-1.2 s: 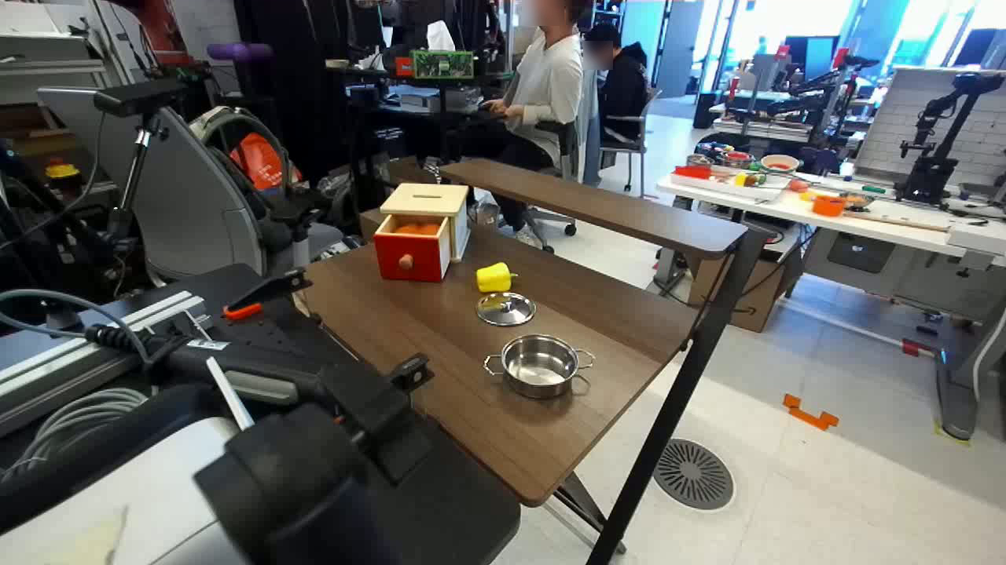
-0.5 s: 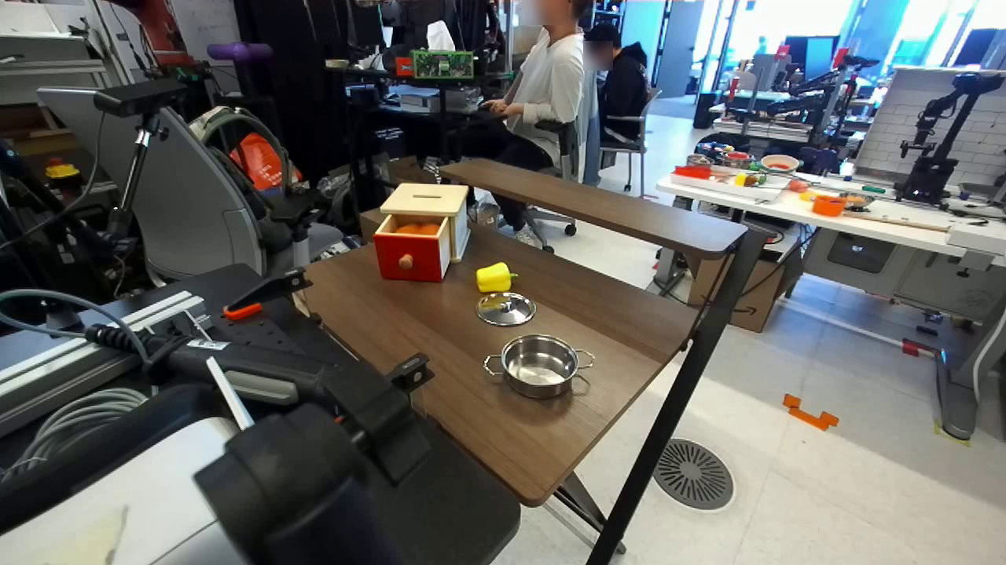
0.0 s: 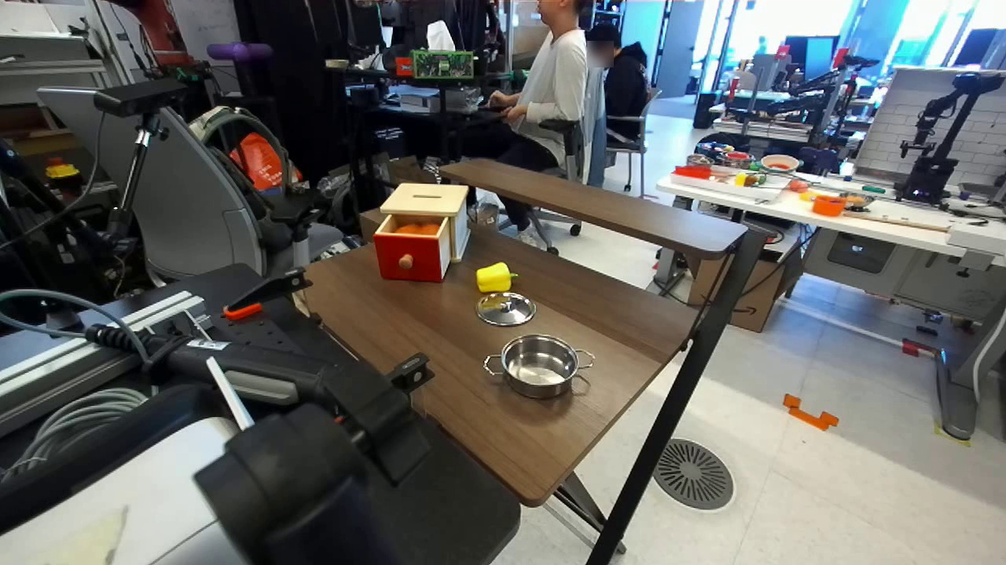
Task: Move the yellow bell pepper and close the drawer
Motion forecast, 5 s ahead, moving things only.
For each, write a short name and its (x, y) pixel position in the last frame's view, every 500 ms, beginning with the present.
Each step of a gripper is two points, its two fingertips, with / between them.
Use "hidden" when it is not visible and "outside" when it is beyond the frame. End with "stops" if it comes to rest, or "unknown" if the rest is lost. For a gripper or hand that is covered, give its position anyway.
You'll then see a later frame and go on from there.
yellow bell pepper: (495, 278) (495, 278) (495, 278) (495, 278) (495, 278) (495, 275) (495, 272) (491, 270) (469, 271) (451, 290) (446, 325)
gripper: (372, 43)/(335, 43) (383, 107)/(376, 98) (421, 182)/(421, 165) (480, 229)/(481, 210) (498, 269)/(501, 249) (505, 284)/(508, 263) (509, 284)/(510, 273) (514, 274)/(512, 263) (503, 269)/(499, 257) (473, 301)/(469, 286) (467, 337)/(464, 320)

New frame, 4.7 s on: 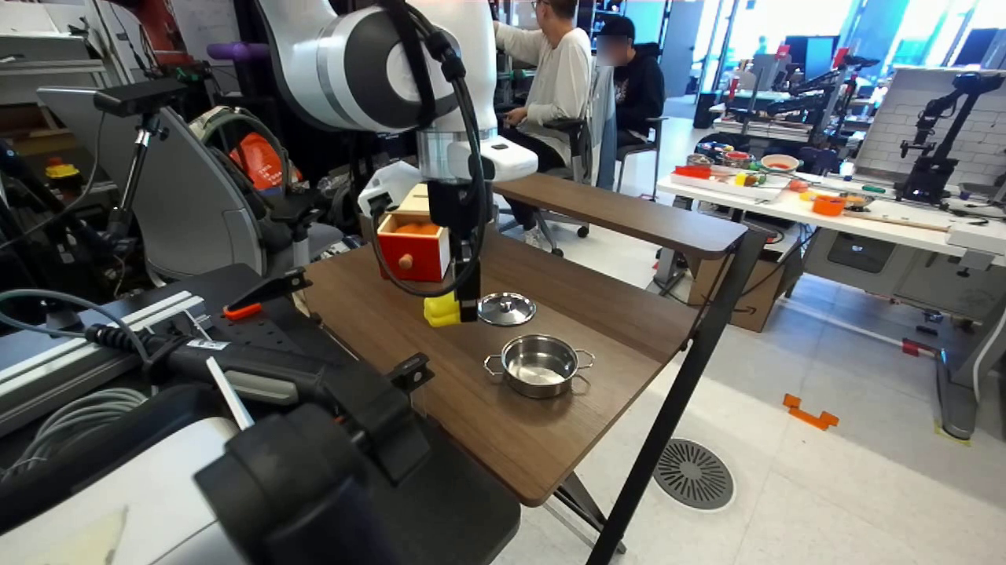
yellow bell pepper: (445, 309) (446, 339) (453, 349) stops
gripper: (470, 318)/(467, 302) (469, 351)/(466, 334) (477, 360)/(474, 343) (488, 350)/(482, 318) (486, 308)/(457, 284) (460, 302)/(415, 288) (431, 272)/(380, 271) (413, 251)/(362, 256) (418, 255)/(370, 259) (427, 251)/(380, 252) (432, 236)/(388, 237)

